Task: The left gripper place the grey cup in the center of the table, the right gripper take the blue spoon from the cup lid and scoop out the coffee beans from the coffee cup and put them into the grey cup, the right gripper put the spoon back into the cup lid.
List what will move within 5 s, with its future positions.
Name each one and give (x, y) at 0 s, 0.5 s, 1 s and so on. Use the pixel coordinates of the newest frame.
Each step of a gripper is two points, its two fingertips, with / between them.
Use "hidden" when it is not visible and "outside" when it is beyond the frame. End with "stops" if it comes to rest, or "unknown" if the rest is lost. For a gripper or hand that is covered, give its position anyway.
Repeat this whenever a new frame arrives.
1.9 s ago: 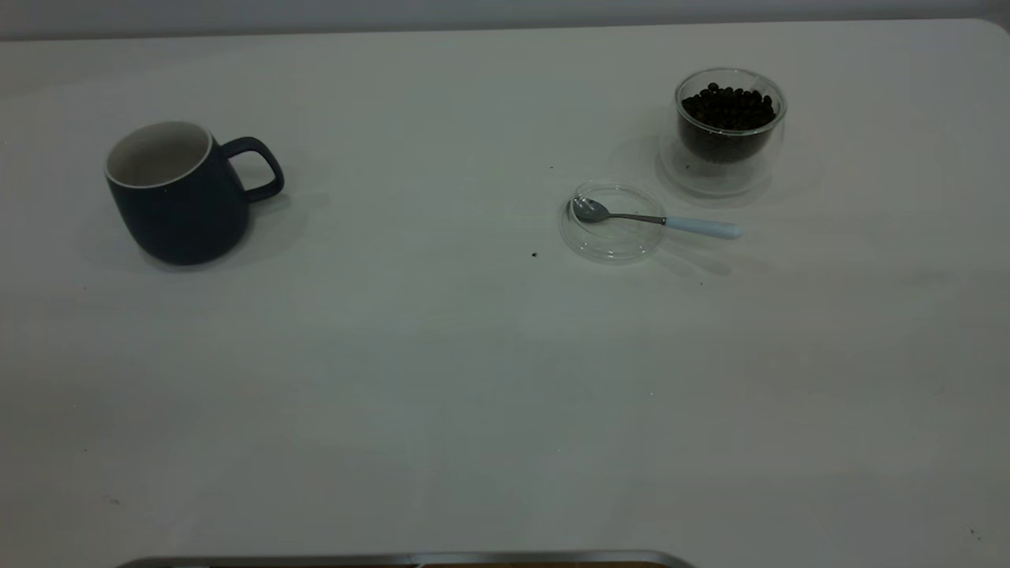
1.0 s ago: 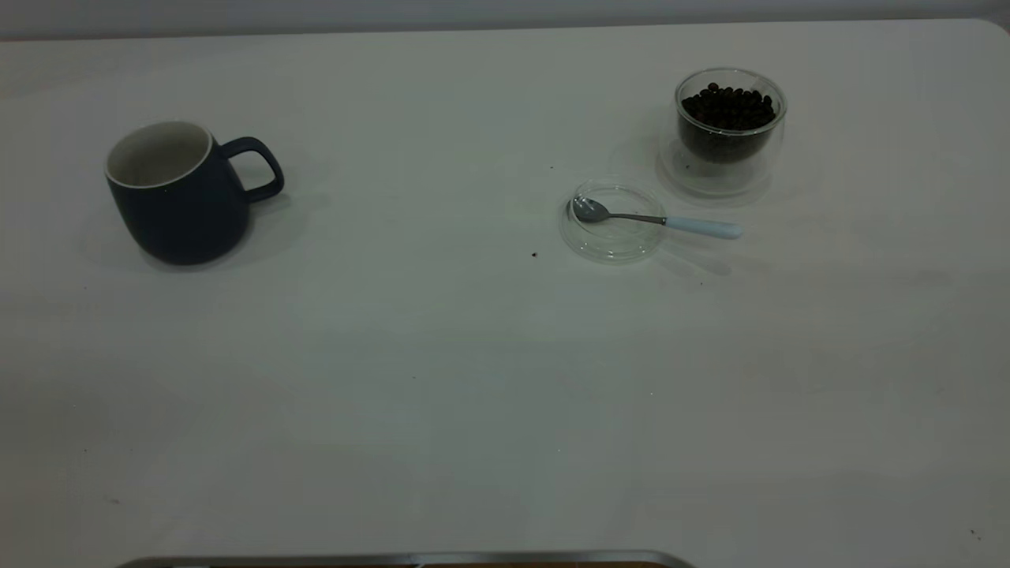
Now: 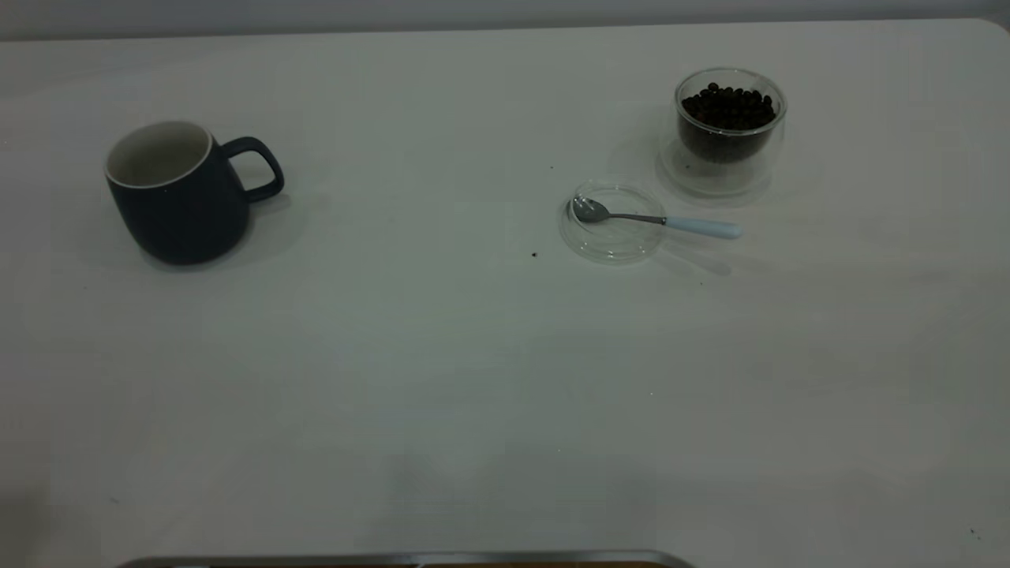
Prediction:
dark grey mug: (186, 191) (186, 191) (186, 191) (186, 191) (211, 183) (263, 176) (397, 179) (457, 181) stops
robot's left gripper: outside outside outside (31, 109)/(31, 161) (100, 143)/(89, 195) (197, 126)/(183, 181) (354, 118)/(340, 177) (401, 95)/(389, 158) outside outside outside

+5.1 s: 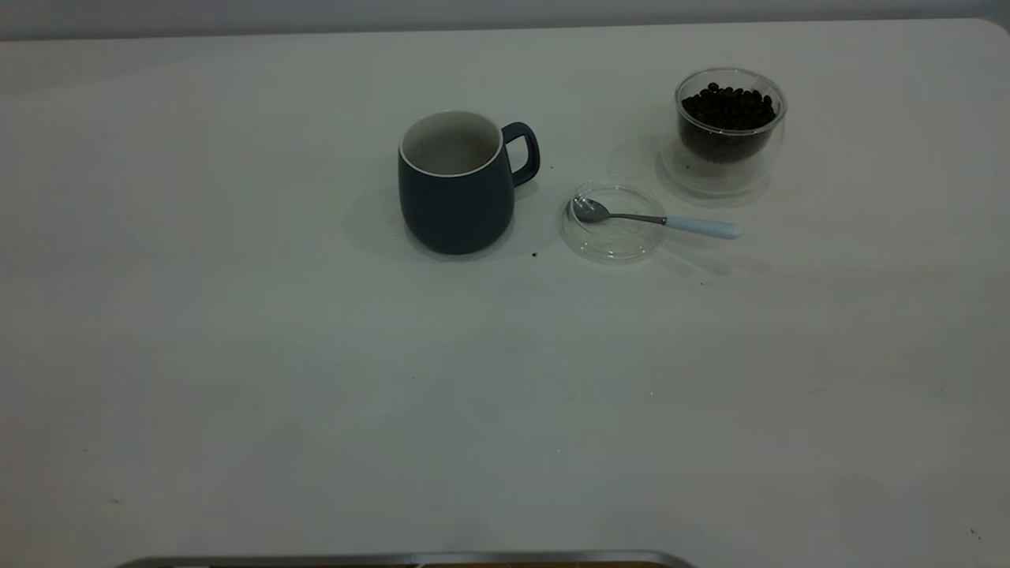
robot's right gripper: outside outside outside outside outside outside outside outside (929, 11)/(1008, 62) (809, 118)/(869, 173) (755, 180)/(799, 236)

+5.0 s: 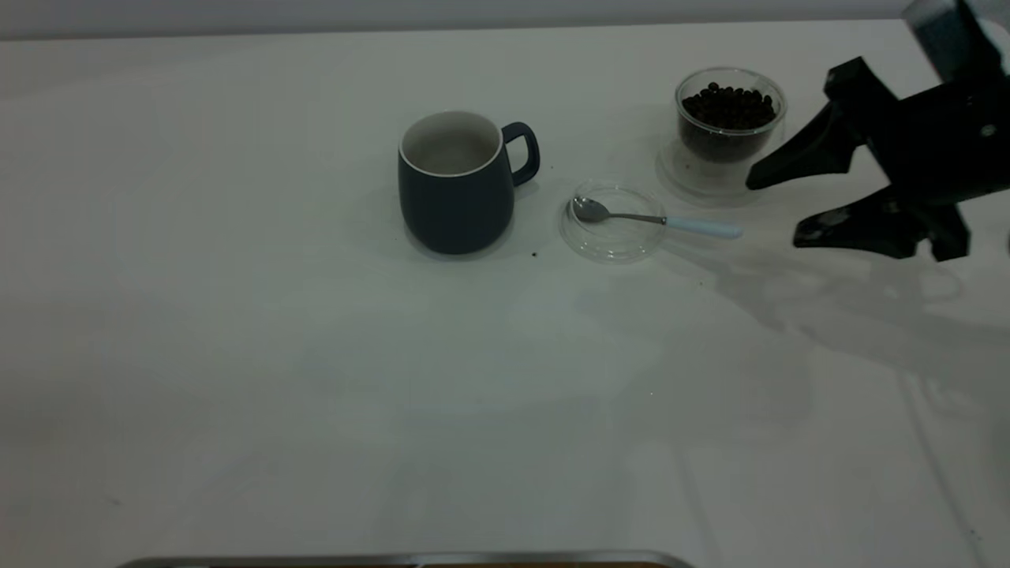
blue-handled spoon: (656, 219) (656, 219) (656, 219) (656, 218) (654, 211) (653, 206) (655, 196) (661, 177) (671, 93) (792, 45) (809, 41)
robot's right gripper: (750, 178)/(793, 235) (712, 202)/(746, 259) (669, 201)/(701, 256) (662, 203)/(690, 249) (670, 205)/(691, 239) (686, 192)/(705, 224) (690, 192)/(698, 206) (709, 167)/(715, 175) (735, 66)/(742, 74) (849, 17)/(856, 24) (857, 22)/(866, 23)

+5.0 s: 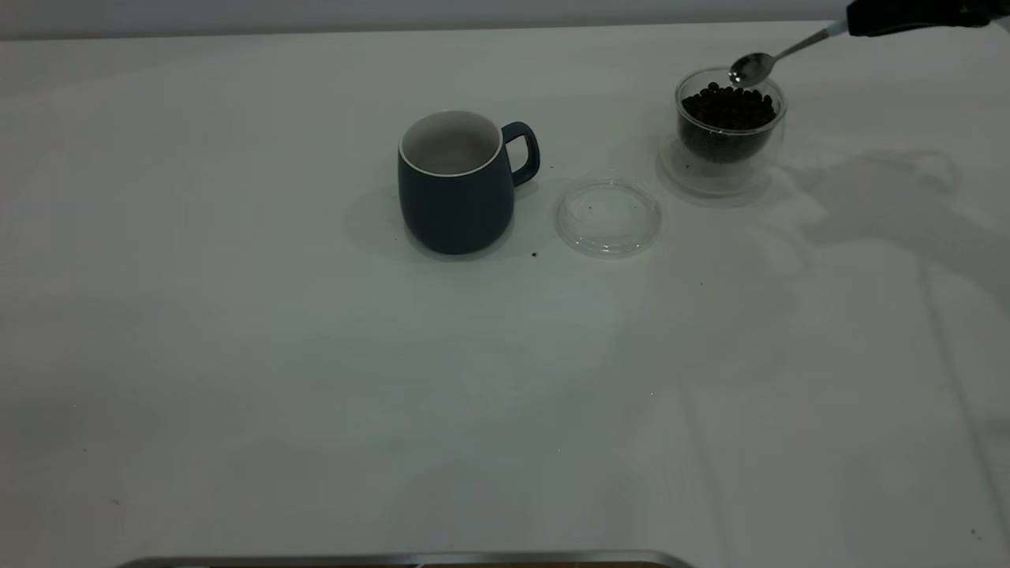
blue-handled spoon: (810, 41) (811, 42) (800, 59) (793, 75) (800, 76) (802, 59) (804, 62) (811, 89) (803, 99) stops
robot's right gripper: (854, 20)/(863, 21) (850, 24)/(859, 24) (837, 54)/(846, 54) (830, 54)/(838, 59) (850, 62)/(854, 71) (854, 66)/(856, 77) (856, 34)/(857, 46) (857, 91)/(861, 100) (845, 93)/(850, 103) (837, 87)/(841, 98) (842, 82)/(844, 94)

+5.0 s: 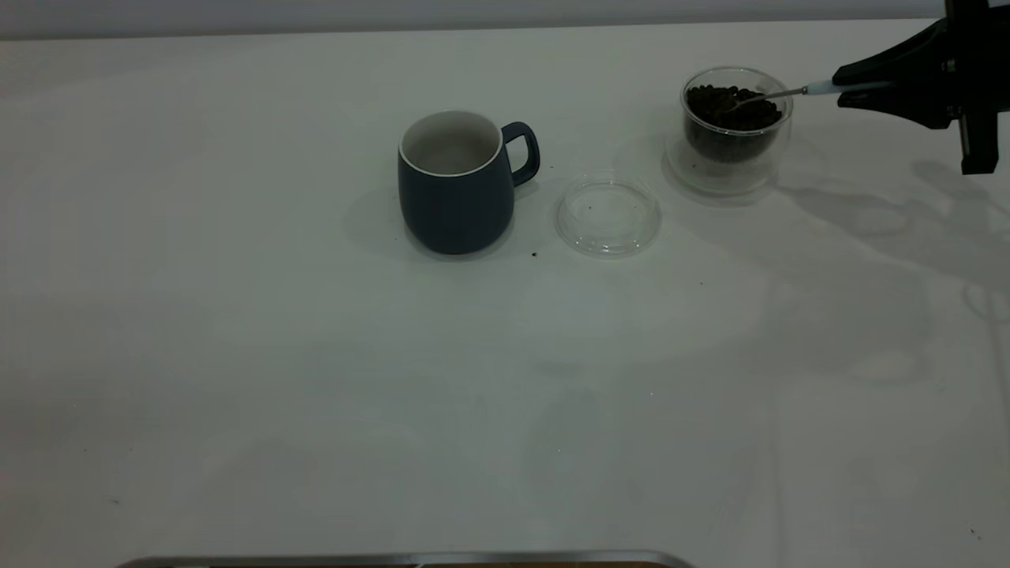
blue-handled spoon: (800, 93) (809, 82) (803, 65) (799, 55) (796, 51) (775, 44) (690, 52) (599, 83) (559, 124) (547, 120) (550, 111)
robot's right gripper: (841, 84)/(843, 96) (863, 74)/(864, 86) (858, 59)/(859, 71) (856, 50)/(857, 63) (856, 48)/(857, 61) (835, 40)/(835, 52) (746, 44)/(747, 57) (639, 74)/(642, 87) (599, 113)/(603, 125) (586, 99)/(592, 108) (592, 107)/(598, 109)

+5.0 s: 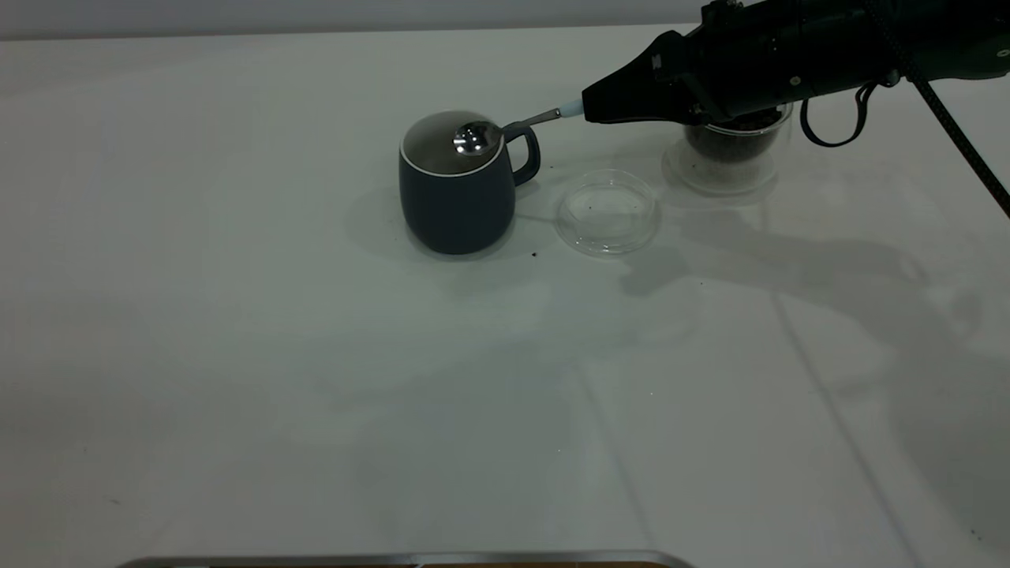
blue-handled spoon: (546, 117) (599, 47) (724, 170) (683, 194) (671, 189) (661, 195) (664, 207) (653, 211) stops
robot's right gripper: (591, 107)/(597, 108) (655, 29)/(662, 35) (772, 153)/(779, 162) (726, 181)/(731, 190) (716, 177)/(721, 186) (698, 177)/(709, 193) (688, 167)/(717, 213) (748, 201)/(794, 236) (991, 92)/outside outside outside

